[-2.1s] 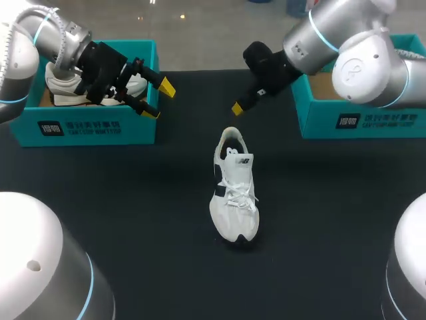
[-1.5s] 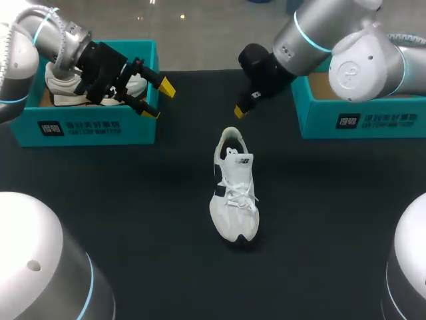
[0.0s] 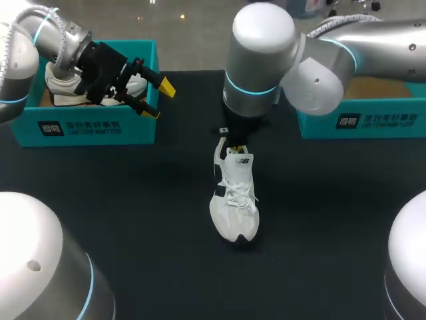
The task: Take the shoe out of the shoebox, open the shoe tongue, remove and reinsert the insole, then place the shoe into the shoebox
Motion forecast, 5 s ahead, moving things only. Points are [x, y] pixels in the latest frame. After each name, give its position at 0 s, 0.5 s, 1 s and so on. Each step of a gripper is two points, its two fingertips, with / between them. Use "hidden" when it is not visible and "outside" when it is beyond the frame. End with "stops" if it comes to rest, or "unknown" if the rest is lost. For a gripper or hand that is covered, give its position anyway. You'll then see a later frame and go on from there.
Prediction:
robot's right gripper: [234, 147]/[234, 147] [231, 163]/[231, 163] [235, 171]/[235, 171] [232, 169]/[232, 169] [232, 160]/[232, 160] [231, 162]/[231, 162] [235, 155]/[235, 155] [238, 163]/[238, 163] [241, 157]/[241, 157] [240, 164]/[240, 164] [233, 168]/[241, 167]

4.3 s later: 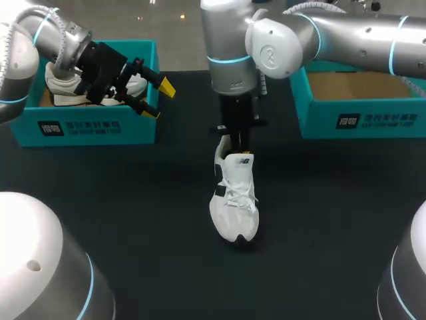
robot's right gripper: [242, 161]/[242, 161] [238, 168]/[238, 168] [226, 169]/[249, 166] [222, 171]/[256, 167] [227, 178]/[262, 173] [225, 174]/[262, 171] [222, 177]/[259, 176] [232, 179]/[241, 178] [236, 180]/[236, 180] [230, 173]/[230, 173] [228, 166]/[228, 166]

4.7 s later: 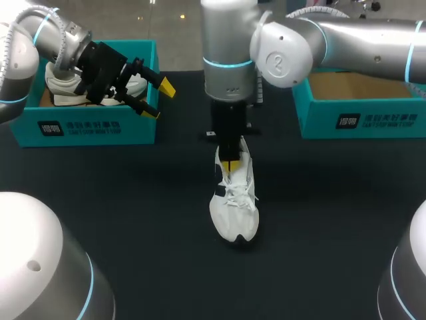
robot's right gripper: [229, 171]/[229, 171] [237, 165]/[237, 165] [244, 163]/[244, 163] [241, 161]/[241, 161] [240, 170]/[240, 170] [238, 167]/[238, 167] [237, 165]/[237, 165] [232, 164]/[232, 164] [231, 161]/[231, 161] [231, 156]/[231, 156] [232, 144]/[233, 137]

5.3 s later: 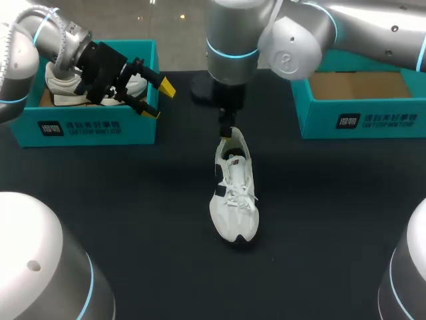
white sneaker with black trim: [234, 189] [234, 189] [234, 188] [234, 188] [231, 184] [232, 162] [233, 131] [229, 121] [227, 119] [241, 110] [281, 91]
robot's right gripper: [226, 139]/[228, 122] [229, 141]/[229, 121] [234, 146]/[234, 124] [235, 152]/[235, 135] [234, 144]/[234, 140] [238, 129]/[238, 126] [235, 92]/[235, 88] [232, 70]/[232, 65] [231, 70]/[232, 65] [234, 65]/[234, 61] [270, 48]/[270, 44]

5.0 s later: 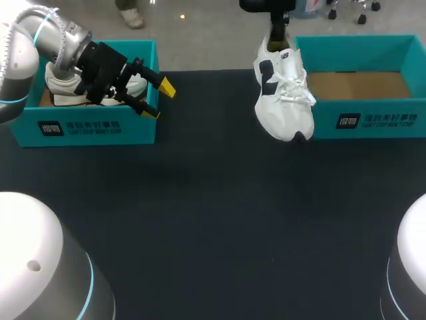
white sneaker with black trim: [284, 90] [326, 87] [352, 85] [369, 84] [386, 83] [401, 79] [411, 78] [408, 74] [395, 59] [383, 54] [380, 56]
robot's right gripper: [273, 47]/[273, 43] [318, 43]/[317, 40] [350, 49]/[349, 46] [354, 52]/[353, 48] [368, 49]/[367, 45] [387, 45]/[386, 42] [407, 44]/[406, 41] [419, 46]/[420, 43] outside outside outside

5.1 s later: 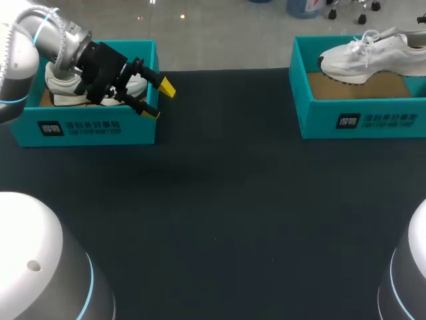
white sneaker with black trim: [379, 57] [379, 57] [375, 61] [372, 74] [371, 87] [371, 94] stops
robot's left gripper: [172, 95]/[158, 115] [172, 95]/[158, 115] [172, 95]/[158, 115] [172, 95]/[158, 115] [172, 95]/[159, 115] [172, 95]/[158, 115] [172, 95]/[158, 115] [172, 95]/[158, 115] [172, 95]/[158, 115] [172, 95]/[158, 115] [164, 90]/[147, 107]
robot's right gripper: outside outside outside outside [420, 90]/[425, 90] [417, 102]/[422, 102] [409, 98]/outside [405, 81]/outside [405, 75]/outside [404, 79]/outside [404, 80]/outside

